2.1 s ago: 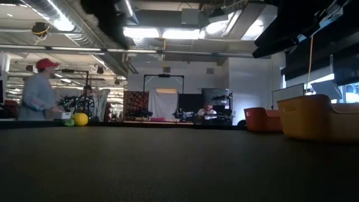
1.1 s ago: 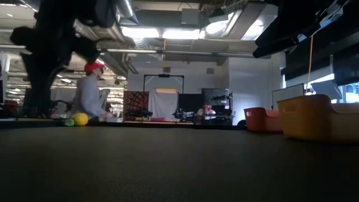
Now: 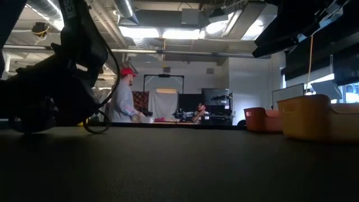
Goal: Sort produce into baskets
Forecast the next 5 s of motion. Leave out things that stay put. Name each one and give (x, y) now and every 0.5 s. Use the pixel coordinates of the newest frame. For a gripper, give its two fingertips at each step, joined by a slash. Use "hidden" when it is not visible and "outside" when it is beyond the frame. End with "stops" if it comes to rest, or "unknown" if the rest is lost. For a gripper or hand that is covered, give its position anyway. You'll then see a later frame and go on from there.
small green vegetable: hidden hidden (31, 110) (109, 76) (182, 24) (215, 4) (229, 9) (232, 9) (232, 10) (223, 12) (242, 49)
left gripper: outside outside (26, 111)/(35, 109) (107, 75)/(110, 75) (184, 22)/(182, 28) (215, 2)/(212, 10) (230, 7)/(228, 14) (232, 6)/(229, 14) (231, 6)/(229, 15) (214, 6)/(210, 22) (203, 21)/(199, 35)
right gripper: (254, 43)/(252, 55) (255, 44)/(253, 56) (255, 44)/(253, 56) (259, 41)/(256, 56) (252, 36)/(251, 54) (246, 17)/(243, 42) (238, 0)/(235, 25) (231, 0)/(230, 18) (227, 4)/(227, 16) (218, 10)/(218, 16) (239, 47)/(241, 53)

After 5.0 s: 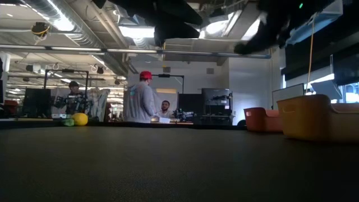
small green vegetable: (242, 49) (252, 78) (261, 108) hidden hidden hidden hidden hidden hidden hidden hidden
left gripper: (203, 21)/(199, 35) (203, 22)/(199, 36) (203, 22)/(200, 36) (202, 23)/(199, 37) (202, 24)/(199, 38) (201, 25)/(198, 39) (201, 25)/(198, 39) (165, 25)/(167, 39) (106, 23)/(116, 38) (59, 22)/(76, 37) outside
right gripper: (239, 47)/(241, 53) (248, 77)/(252, 81) (258, 108)/(263, 109) (256, 100)/(263, 102) (254, 92)/(263, 94) (252, 85)/(263, 86) (254, 47)/(256, 59) (257, 30)/(253, 46) (259, 25)/(253, 43) (261, 21)/(252, 41) (260, 20)/(252, 40)

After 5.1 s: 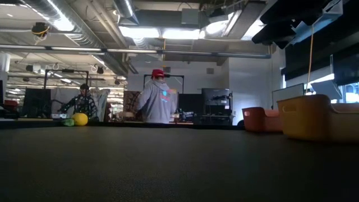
dark green vegetable: hidden hidden hidden hidden hidden (8, 62) (74, 35) (140, 9) hidden hidden hidden
left gripper: outside outside outside outside outside (2, 63)/(13, 61) (70, 36)/(79, 35) (137, 9)/(145, 8) outside outside outside
right gripper: (260, 20)/(252, 40) (260, 19)/(252, 40) (260, 19)/(251, 39) (260, 19)/(251, 39) (260, 19)/(251, 39) (260, 18)/(251, 38) (259, 12)/(250, 40) (246, 4)/(237, 33) (221, 0)/(213, 14) (208, 1)/(204, 4) (211, 4)/(210, 10)

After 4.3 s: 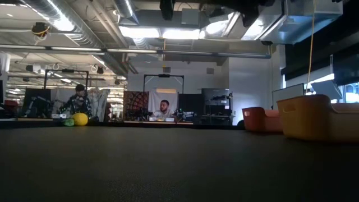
dark green vegetable: hidden hidden (216, 10) (241, 50) (260, 79) (278, 90) (281, 100) (278, 112) hidden hidden hidden
left gripper: outside outside (206, 0)/(203, 3) (194, 0)/(192, 5) (194, 0)/(192, 6) (194, 0)/(192, 6) (194, 0)/(192, 6) (194, 0)/(192, 6) (194, 0)/(192, 6) (194, 0)/(192, 6) (165, 23)/(166, 28)
right gripper: (206, 0)/(202, 2) (210, 3)/(208, 8) (213, 6)/(213, 13) (237, 48)/(240, 53) (257, 77)/(261, 80) (275, 90)/(280, 91) (278, 101)/(284, 102) (274, 113)/(280, 113) (268, 115)/(282, 116) (258, 101)/(272, 103) (248, 76)/(257, 84)

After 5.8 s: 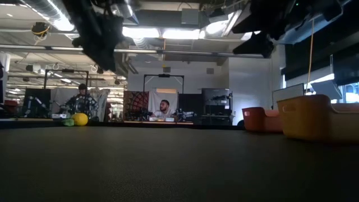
light green vegetable: (69, 122) (69, 122) (69, 122) (69, 122) (69, 123) (74, 123) (83, 124) (93, 125) (111, 121) (162, 104) (215, 79)
left gripper: (107, 70)/(115, 72) (79, 108)/(86, 108) (65, 115)/(71, 121) (65, 121)/(72, 124) (65, 123)/(72, 125) (71, 123)/(76, 124) (81, 123)/(86, 124) (91, 122)/(95, 123) (109, 119)/(113, 120) (159, 102)/(163, 101) (212, 76)/(215, 74)
right gripper: (232, 31)/(233, 52) (233, 35)/(233, 56) (233, 36)/(233, 56) (237, 30)/(235, 53) (238, 29)/(235, 53) (238, 29)/(235, 53) (239, 29)/(236, 53) (240, 28)/(236, 53) (243, 34)/(239, 57) (246, 47)/(242, 67) (241, 53)/(240, 69)

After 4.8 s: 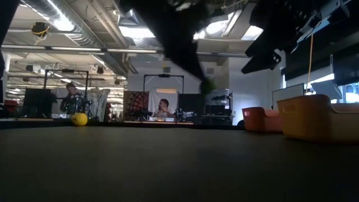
light green vegetable: (208, 86) (225, 69) (236, 59) (241, 66) (253, 83) (265, 99) (270, 112) hidden hidden hidden hidden
left gripper: (205, 83)/(208, 81) (222, 64)/(225, 62) (233, 54)/(236, 51) (221, 52)/(225, 46) (202, 51)/(208, 43) (202, 58)/(209, 49) (202, 57)/(209, 48) (187, 43)/(192, 36) (151, 29)/(157, 25) outside outside
right gripper: (245, 54)/(241, 71) (236, 51)/(237, 66) (231, 50)/(235, 61) (236, 61)/(239, 67) (247, 81)/(252, 84) (260, 99)/(265, 100) (266, 112)/(272, 113) (259, 107)/(269, 106) (248, 84)/(256, 87) (247, 63)/(248, 71) (249, 53)/(247, 63)

